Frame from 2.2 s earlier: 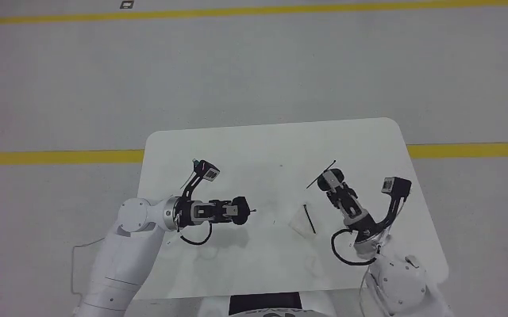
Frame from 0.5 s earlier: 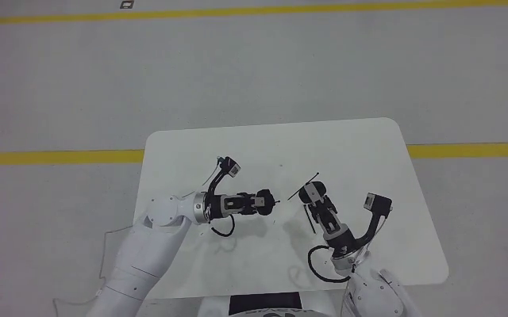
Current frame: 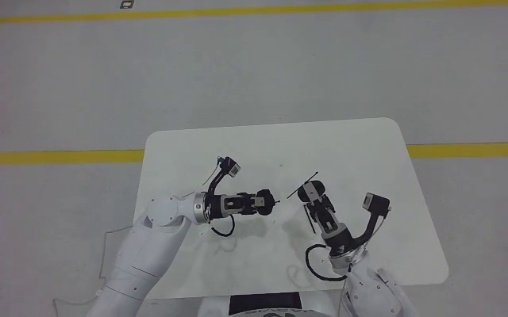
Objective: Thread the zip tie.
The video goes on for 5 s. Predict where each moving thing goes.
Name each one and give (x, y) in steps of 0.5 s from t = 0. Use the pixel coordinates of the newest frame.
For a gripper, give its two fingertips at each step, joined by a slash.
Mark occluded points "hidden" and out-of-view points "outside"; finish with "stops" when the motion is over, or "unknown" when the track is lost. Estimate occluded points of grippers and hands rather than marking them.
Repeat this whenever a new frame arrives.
black zip tie: (302, 185) (297, 193) (296, 192) (296, 192) (295, 194) (294, 196) (292, 201) (292, 197) stops
robot's right gripper: (305, 182)/(305, 182) (298, 189)/(298, 189) (298, 188)/(298, 188) (295, 193)/(295, 192) (296, 191)/(296, 191) (293, 196)/(293, 196) (290, 200)/(291, 200) (290, 196)/(291, 196) stops

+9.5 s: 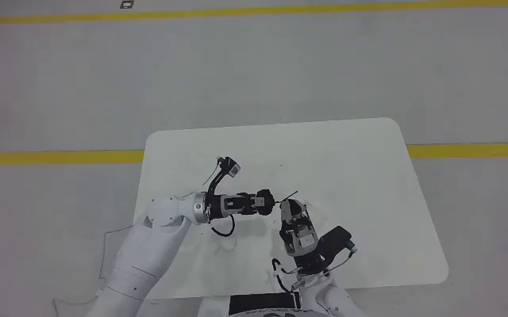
black zip tie: (286, 198) (286, 198) (289, 199) (291, 199) (287, 192) (278, 193) (269, 190) (263, 187) (265, 186) (269, 186) (266, 178)
black zip tie: (267, 202) (267, 202) (267, 202) (267, 202) (264, 197) (256, 201) (250, 201) (247, 201) (250, 201) (253, 201) (252, 197)
robot's left gripper: (274, 201)/(274, 201) (274, 201)/(274, 201) (274, 201)/(274, 201) (274, 201)/(274, 201) (275, 197)/(275, 197) (260, 201)/(260, 201) (253, 196)/(253, 196) (253, 199)/(252, 198) (256, 198)/(255, 198) (260, 200)/(259, 199) (258, 195)/(257, 194)
robot's right gripper: (284, 198)/(285, 198) (285, 198)/(286, 198) (286, 198)/(287, 198) (269, 223)/(308, 201) (267, 225)/(301, 204) (278, 217)/(284, 218) (290, 203)/(278, 216) (298, 196)/(273, 216) (301, 190)/(267, 213) (306, 184)/(265, 207) (306, 183)/(264, 205)

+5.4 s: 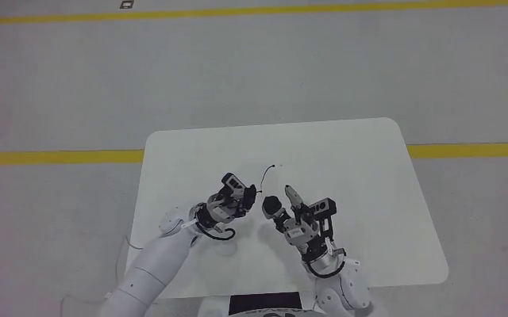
robot's right gripper: (290, 186)/(264, 200) (281, 189)/(262, 200) (271, 192)/(259, 199) (265, 191)/(257, 197) (265, 189)/(258, 193) (263, 190)/(263, 190) (267, 189)/(266, 190) (270, 189)/(269, 190) (274, 188)/(274, 189) (275, 190)/(274, 191) (279, 187)/(259, 199)

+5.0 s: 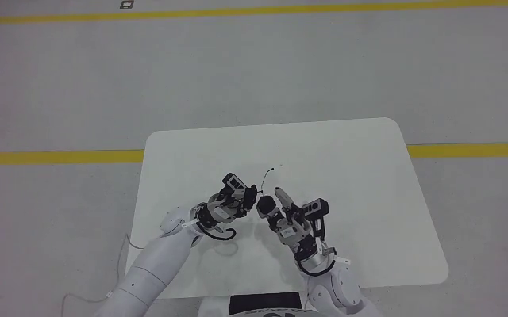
black zip tie: (264, 179) (263, 179) (262, 180) (261, 181) (264, 190) (267, 193) (270, 193) (273, 193) (276, 193) stops
robot's right gripper: (279, 187)/(259, 199) (272, 190)/(261, 196) (266, 190)/(262, 193) (266, 190)/(266, 190) (273, 188)/(273, 189) (276, 189)/(276, 189) (279, 189)/(278, 189) (281, 189)/(281, 189) (284, 188)/(283, 189) (288, 187)/(288, 188) (290, 187)/(289, 188)

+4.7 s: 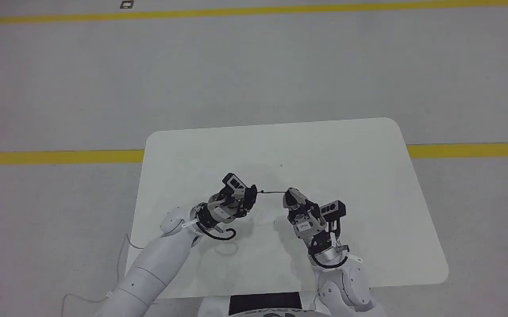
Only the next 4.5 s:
robot's right gripper: (289, 187)/(289, 187) (292, 187)/(292, 187) (304, 181)/(291, 188) (318, 169)/(297, 181) (304, 170)/(299, 174) (310, 175)/(316, 172) (324, 175)/(330, 171) stops

